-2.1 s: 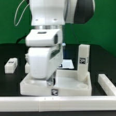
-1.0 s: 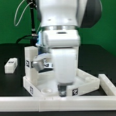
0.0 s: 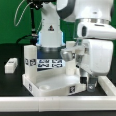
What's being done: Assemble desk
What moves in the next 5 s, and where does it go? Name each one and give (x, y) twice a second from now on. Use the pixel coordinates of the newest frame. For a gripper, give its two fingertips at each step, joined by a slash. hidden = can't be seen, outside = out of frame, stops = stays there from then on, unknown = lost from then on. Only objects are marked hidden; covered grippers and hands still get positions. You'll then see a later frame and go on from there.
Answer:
white desk top with two attached legs: (57, 79) (57, 79) (57, 79) (57, 79) (57, 79) (59, 78) (64, 78) (70, 79) (71, 84) (72, 84) (72, 84)
gripper: (90, 90)/(83, 84) (91, 92)/(84, 86) (92, 84)/(86, 79) (84, 86)/(79, 79) (81, 91)/(78, 85) (79, 88)/(78, 87) (79, 87)/(79, 86) (82, 88)/(82, 87) (83, 94)/(83, 93) (83, 95)/(83, 94) (83, 99)/(83, 91)

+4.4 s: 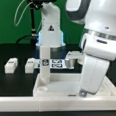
gripper: (83, 95)/(83, 94) (83, 98)/(83, 92) (83, 100)/(83, 90) (72, 75)/(75, 68) (57, 66)/(68, 62) (30, 50)/(51, 49) (10, 45)/(34, 46) (1, 46)/(22, 46) (2, 50)/(19, 49) (6, 54)/(22, 53) (10, 55)/(25, 54)

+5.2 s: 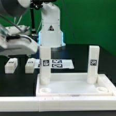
white desk leg: (30, 66) (30, 66) (30, 66) (30, 66) (30, 66) (30, 66) (30, 66) (28, 65) (28, 65) (26, 55) (37, 50)
white desk leg: (11, 66) (11, 66) (11, 66) (10, 66) (10, 66) (9, 66) stops
gripper: (13, 57)/(28, 56) (15, 59)/(30, 58) (19, 62)/(34, 62) (19, 65)/(34, 65) (19, 65)/(34, 65) (19, 65)/(34, 66) (18, 67)/(33, 67) (22, 67)/(29, 67) (22, 67)/(29, 67) (21, 54)/(27, 53) (21, 45)/(28, 44)

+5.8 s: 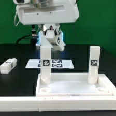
white desk leg: (55, 40) (62, 35) (72, 36) (81, 36) (90, 42) (104, 45) (106, 56) (102, 64) (105, 67) (106, 68) (106, 68)
gripper: (48, 35)/(56, 35) (58, 24)/(67, 25) (59, 24)/(68, 25) (76, 22)/(87, 21) (89, 28)/(100, 28) (99, 30)/(110, 29) (101, 40)/(112, 39) (98, 50)/(109, 50) (101, 52)/(111, 51) stops

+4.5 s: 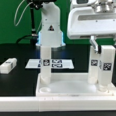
white desk leg: (106, 68) (106, 68) (104, 69) (104, 70) (103, 70) stops
gripper: (101, 52)/(112, 52) (101, 52)/(112, 52) (99, 55)/(110, 54) (99, 56)/(110, 56) (95, 56)/(115, 56) (93, 56)/outside (92, 49)/outside (90, 52)/(115, 51) (91, 57)/outside (95, 58)/outside (99, 58)/(111, 59)

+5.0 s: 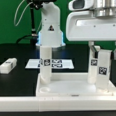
gripper: (99, 58)/(111, 59) (99, 58)/(105, 59) (100, 58)/(104, 60) (94, 61)/(115, 62) (91, 61)/outside (97, 61)/(108, 60) (96, 61)/(104, 62) (100, 60)/(102, 63) (99, 60)/outside (94, 61)/outside (99, 61)/(111, 61)

